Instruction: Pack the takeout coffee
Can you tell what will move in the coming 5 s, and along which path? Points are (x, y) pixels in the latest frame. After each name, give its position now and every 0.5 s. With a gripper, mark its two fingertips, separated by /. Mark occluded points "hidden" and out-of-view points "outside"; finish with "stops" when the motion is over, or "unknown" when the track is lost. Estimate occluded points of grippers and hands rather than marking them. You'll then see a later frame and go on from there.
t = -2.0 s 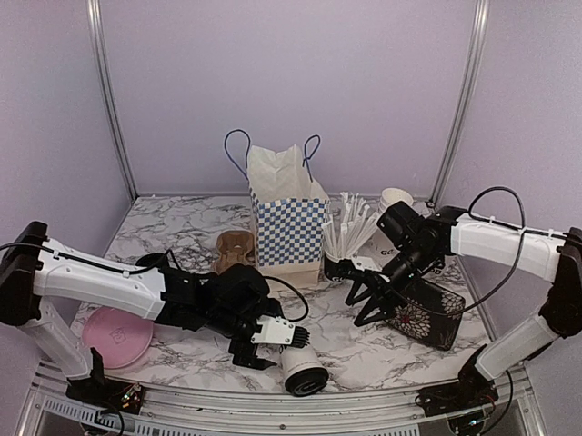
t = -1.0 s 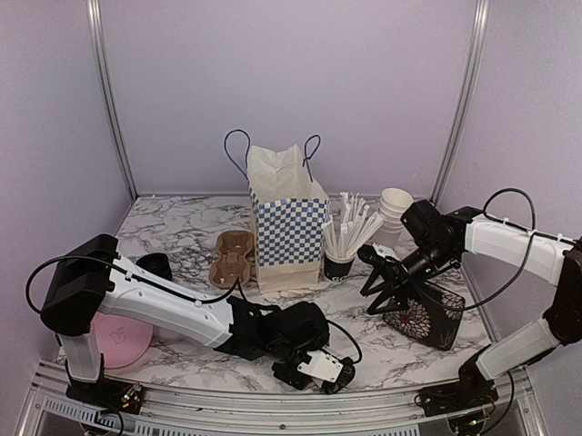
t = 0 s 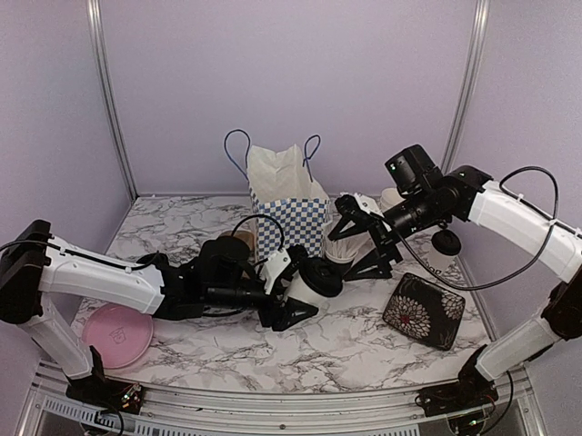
white coffee cup with black lid: (312, 284) (313, 283) (314, 283) (322, 284) (357, 284) (378, 278) stops
robot's left gripper: (304, 287)/(316, 311) (308, 285)/(319, 308) (307, 288)/(319, 312) (301, 279)/(321, 307) (272, 263)/(295, 293) (275, 264)/(301, 292) (272, 276)/(294, 305) (263, 264)/(287, 292) (236, 234)/(266, 258) (183, 220)/(210, 226) (189, 211)/(214, 213)
robot's right gripper: (343, 279)/(330, 240) (331, 287)/(318, 253) (328, 287)/(316, 260) (329, 283)/(320, 259) (365, 281)/(365, 262) (383, 276)/(387, 257) (380, 271)/(386, 254) (377, 272)/(386, 252) (381, 263)/(393, 238) (384, 271)/(395, 243) (377, 283)/(379, 257)

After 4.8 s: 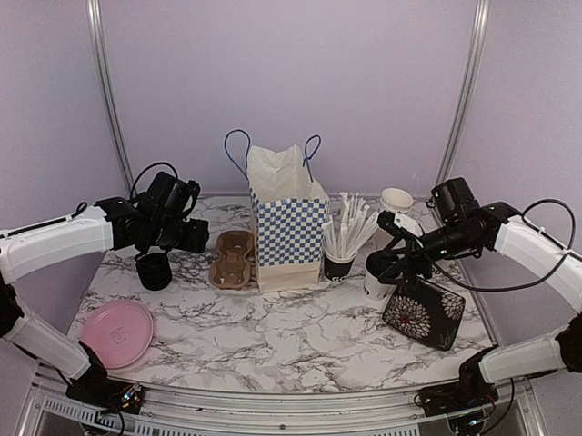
blue checkered paper bag: (288, 221) (288, 221) (288, 221) (288, 221) (276, 205) (257, 169) (204, 152) (155, 153) (131, 155) (121, 160) (129, 168)
brown cardboard cup carrier: (233, 259) (233, 259) (233, 259) (233, 259) (222, 257) (213, 255) (212, 255) (212, 255) (212, 255) (212, 256) (219, 259)
robot's left gripper: (183, 232)/(207, 236) (206, 169)/(233, 165) (234, 174)/(255, 169) (249, 178)/(258, 177) (249, 173)/(249, 173) (213, 111)/(213, 111) (155, 102)/(155, 102) (125, 147)/(125, 146) (85, 125)/(86, 125) (78, 135)/(78, 135) (87, 142)/(87, 142)
robot's right gripper: (380, 279)/(385, 252) (376, 283)/(378, 258) (377, 285)/(379, 259) (379, 285)/(381, 258) (379, 285)/(381, 258) (378, 282)/(378, 255) (354, 286)/(349, 257) (288, 289)/(284, 266) (216, 277)/(219, 257) (196, 266)/(204, 252) (216, 273)/(224, 259)

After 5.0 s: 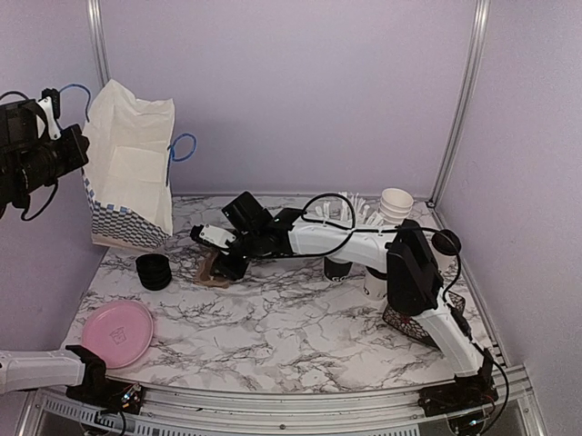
blue checkered paper bag: (128, 168) (134, 174) (140, 177) (151, 178) (168, 185) (191, 210) (200, 244) (202, 261) (205, 271) stops
brown cardboard cup carrier: (218, 259) (224, 259) (228, 261) (247, 277) (277, 301) (309, 319) (304, 327) (302, 331) (308, 324) (319, 302) (320, 302)
robot's left gripper: (87, 142)/(87, 141) (91, 147)/(91, 147) (99, 149)/(99, 149) (111, 149)/(111, 149) (121, 151)/(121, 151) (153, 166)/(153, 166) (158, 202)/(158, 202) (167, 211)/(168, 211) (162, 213)/(171, 210) (159, 207)/(170, 204) (159, 208)/(170, 205)
robot's right gripper: (215, 273)/(223, 258) (222, 286)/(227, 268) (223, 295)/(227, 277) (253, 324)/(253, 308) (298, 353)/(296, 338) (350, 355)/(342, 334) (345, 378)/(333, 357) (327, 339)/(323, 324) (337, 357)/(336, 350) (341, 336)/(340, 328) (342, 334)/(340, 325)

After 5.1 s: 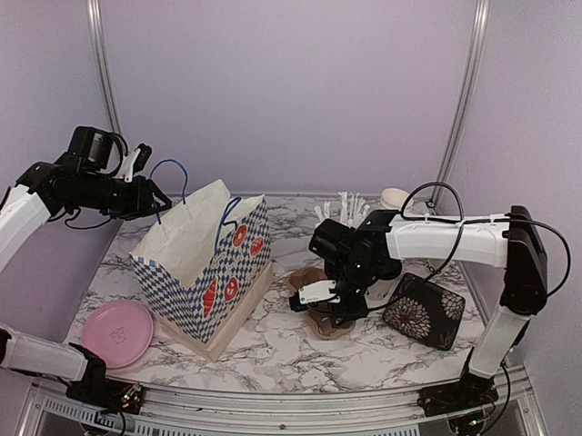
brown cardboard cup carrier: (320, 302) (320, 304) (329, 307) (330, 308) (330, 308) (330, 308) (330, 310) (332, 320) (334, 329) stops
robot's right gripper: (335, 327)/(333, 317) (343, 330)/(343, 329) (362, 321)/(362, 319) (327, 309)/(329, 295) (324, 307)/(328, 295) (324, 306)/(329, 294) (326, 311)/(330, 300) (326, 322)/(328, 311) (336, 331)/(335, 315) (332, 333)/(332, 319) (333, 333)/(334, 320)

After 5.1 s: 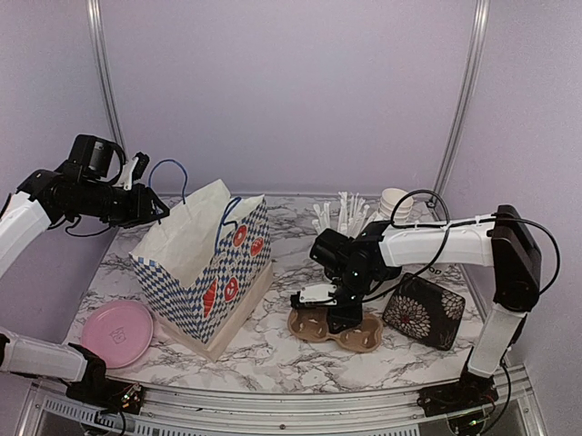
blue checkered paper bag: (205, 271) (205, 271) (206, 271) (223, 276) (256, 288) (281, 298) (289, 302) (290, 302) (292, 302) (296, 303) (299, 306)
brown cardboard cup carrier: (335, 328) (334, 320) (326, 266) (322, 165) (315, 145) (298, 182) (284, 218) (279, 254) (282, 294) (289, 320) (293, 336)
robot's left gripper: (157, 215)/(168, 212) (160, 217)/(171, 214) (170, 222)/(175, 221) (189, 225)/(189, 225) (225, 235)/(225, 235) (266, 235)/(267, 235) (248, 213)/(262, 218) (179, 176)/(204, 186) (171, 174)/(198, 181) (171, 183)/(198, 191) (176, 186)/(200, 194)
robot's right gripper: (333, 332)/(333, 320) (334, 325)/(334, 316) (327, 278)/(326, 269) (333, 162)/(333, 151) (327, 152)/(324, 141) (308, 192)/(304, 181) (294, 222)/(290, 210) (284, 261)/(279, 250) (294, 303)/(289, 291) (303, 331)/(298, 320) (303, 338)/(297, 322)

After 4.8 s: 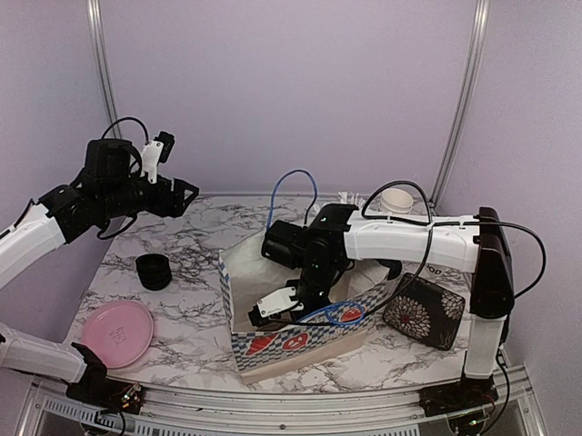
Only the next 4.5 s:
white coffee cup with black lid: (383, 275) (383, 275) (383, 275) (383, 275) (383, 275) (383, 275) (383, 276) (384, 277) (388, 278) (392, 253)
robot's left gripper: (170, 184)/(197, 191) (204, 188)/(219, 198) (250, 209)/(265, 225) (250, 227)/(261, 242) (252, 236)/(257, 244) (254, 240)/(256, 243) (251, 238)/(255, 245) (251, 238)/(256, 247) (249, 236)/(255, 247) (247, 230)/(252, 238)
robot's right gripper: (303, 338)/(298, 324) (295, 315)/(285, 292) (317, 250)/(309, 220) (394, 218)/(406, 186) (396, 254)/(401, 232) (390, 269)/(390, 243) (384, 275)/(385, 251) (382, 277)/(383, 255) (382, 280)/(384, 260) (401, 263)/(403, 238)

